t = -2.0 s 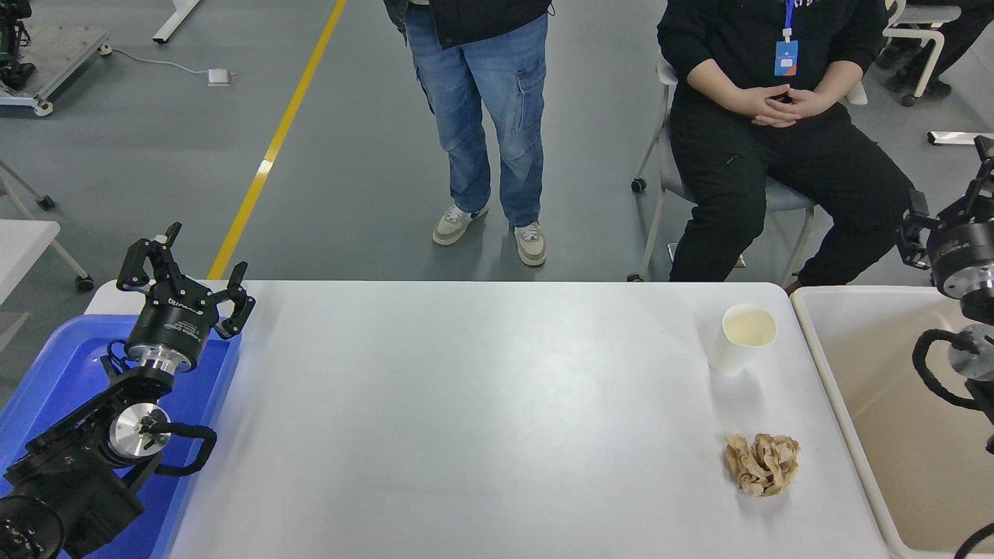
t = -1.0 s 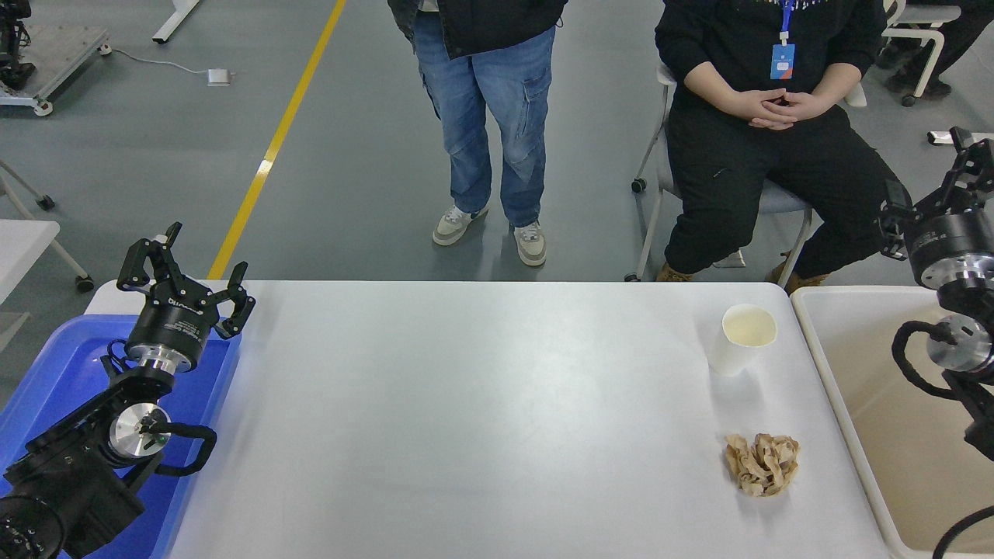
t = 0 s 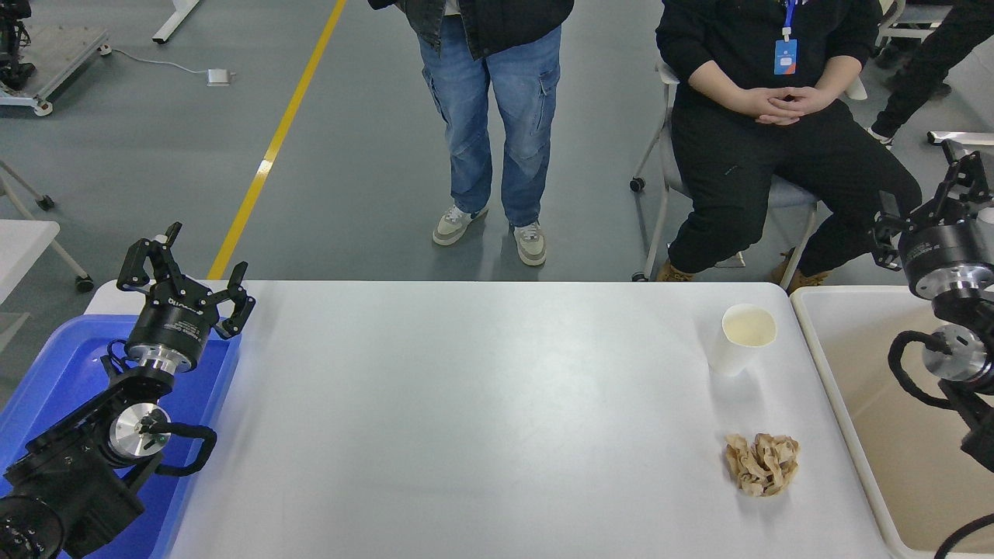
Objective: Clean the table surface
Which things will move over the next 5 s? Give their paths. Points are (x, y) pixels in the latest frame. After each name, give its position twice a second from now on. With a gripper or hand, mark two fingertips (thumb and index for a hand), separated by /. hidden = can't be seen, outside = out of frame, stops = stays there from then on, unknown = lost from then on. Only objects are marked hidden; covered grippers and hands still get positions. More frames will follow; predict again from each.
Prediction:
white paper cup: (742, 339) (742, 339) (742, 339) (742, 339) (742, 339) (742, 339) (742, 338) (740, 335) (742, 333) (735, 307) (736, 284)
robot's right gripper: (955, 137)/(892, 185) (929, 146)/(886, 199) (848, 185)/(863, 229) (760, 262)/(804, 271) (748, 309)/(792, 303) (738, 327)/(783, 319) (734, 336)/(768, 329) (750, 337)/(750, 337) (754, 340)/(754, 340) (753, 306)/(753, 306) (749, 285)/(749, 285)

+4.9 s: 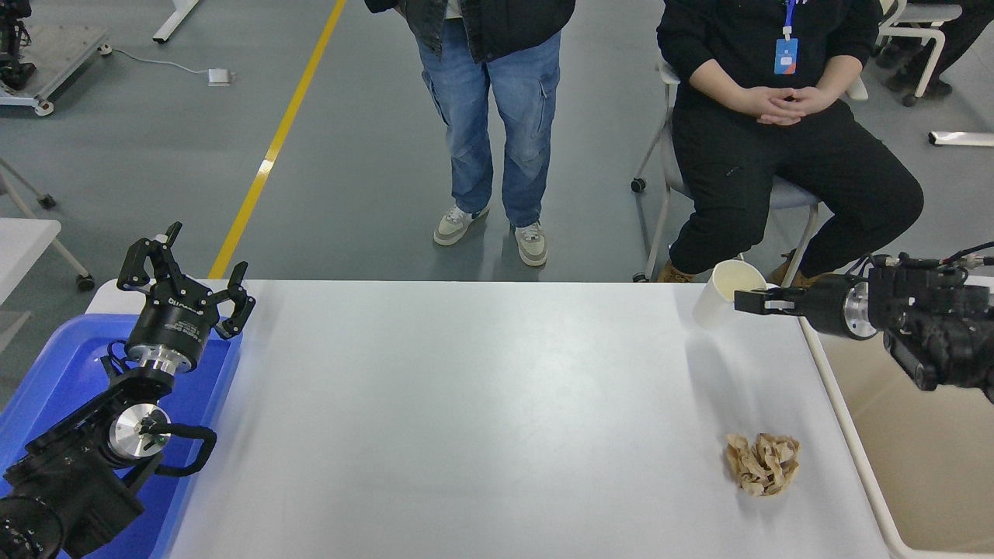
white paper cup: (728, 292) (797, 219) (911, 189) (983, 193) hidden hidden (953, 426) (924, 413) (919, 413) hidden hidden
robot's right gripper: (746, 290)/(746, 290) (812, 221)/(812, 221) (936, 186)/(936, 186) outside outside outside (972, 444)/(972, 444) (942, 424)/(942, 424) (923, 394)/(972, 431) (926, 335)/(982, 378) outside

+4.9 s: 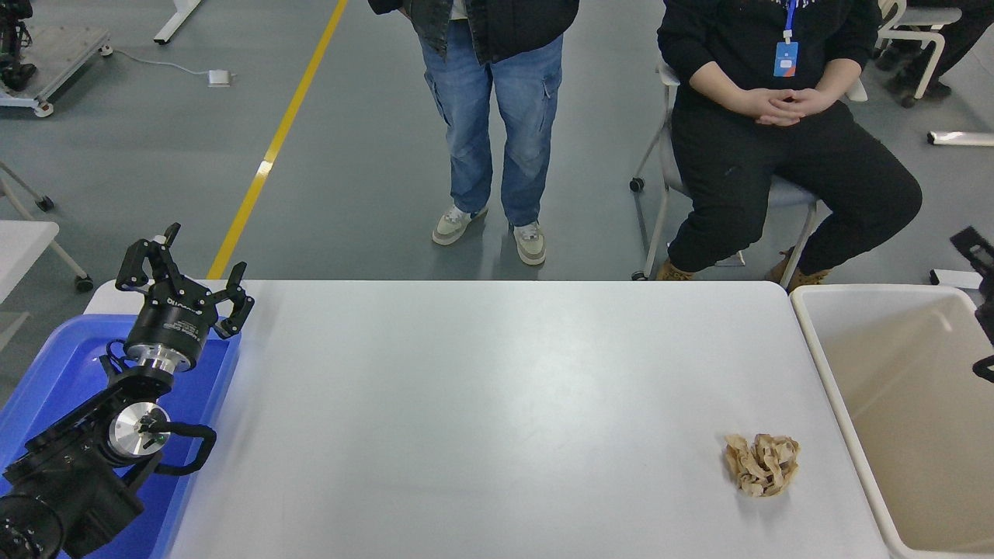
robot's right gripper: (977, 231)/outside outside outside outside/(958, 21) (941, 71)/(887, 133) (907, 158)/(855, 207) (906, 177)/(854, 224) (925, 163)/(882, 215) (916, 133)/(905, 189) (837, 204)/(881, 228) (815, 275)/(869, 266)

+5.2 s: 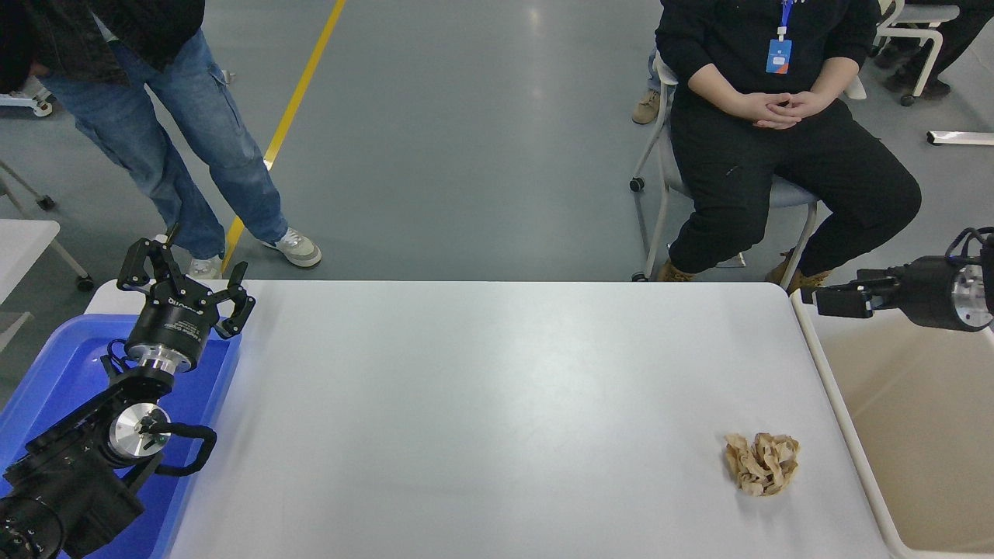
crumpled brown paper: (763, 464) (763, 464) (763, 464) (763, 464) (763, 464) (761, 464) (761, 462) (761, 457) (751, 437) (736, 362) (775, 271)
robot's right gripper: (796, 299)/(847, 282) (807, 406)/(845, 370) (786, 455)/(815, 413) (775, 470)/(807, 432) (747, 479)/(777, 441) (748, 490)/(780, 453) (742, 480)/(766, 454) (757, 461)/(757, 461) (746, 443)/(746, 443) (721, 368)/(721, 368) (753, 270)/(753, 270)

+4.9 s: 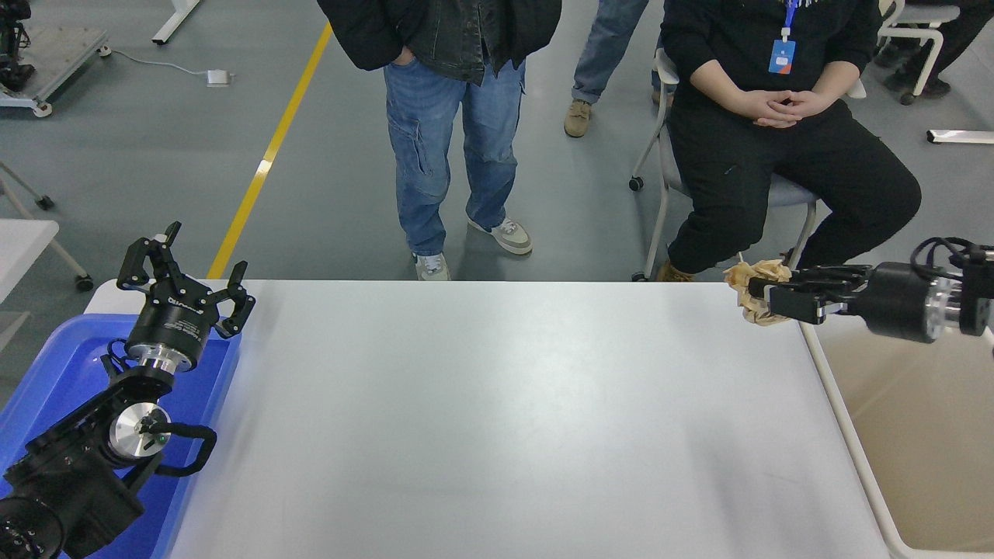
crumpled brown paper: (761, 290) (853, 165) (992, 160) hidden hidden (971, 396) (941, 410) (927, 413) hidden hidden hidden
right hand: (791, 95)/(772, 107) (791, 96)/(772, 107) (790, 96)/(772, 107) (789, 93)/(772, 106) (814, 82)/(803, 106) outside outside outside outside outside outside
robot's right gripper: (747, 289)/(747, 289) (836, 156)/(836, 156) outside outside outside outside (953, 407)/(953, 407) (923, 390)/(959, 434) (918, 380)/(960, 433) (941, 268)/(963, 325) (890, 120)/(863, 184)

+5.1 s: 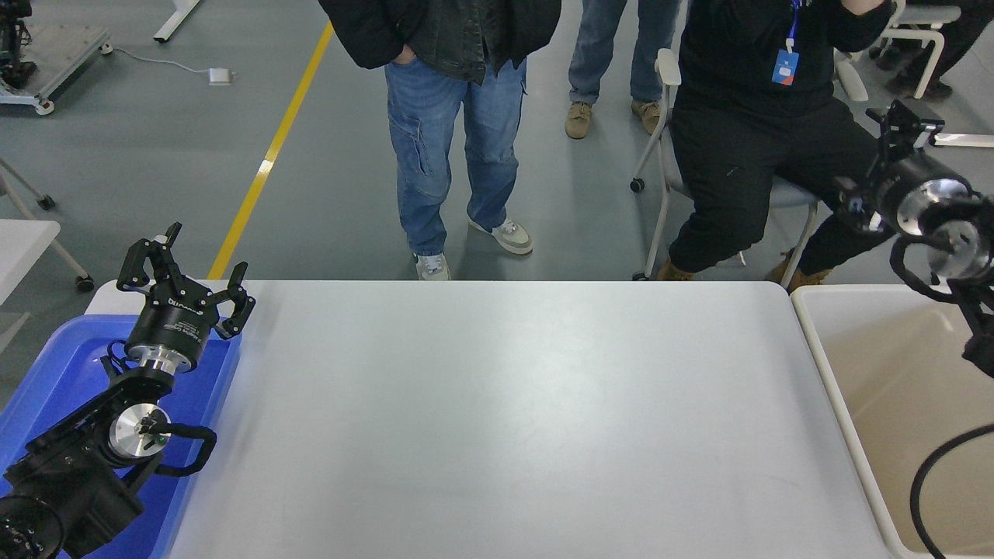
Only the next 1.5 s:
robot's right gripper: (876, 101)/(842, 165) (830, 118)/(780, 174) (821, 197)/(767, 239) (810, 234)/(760, 274)

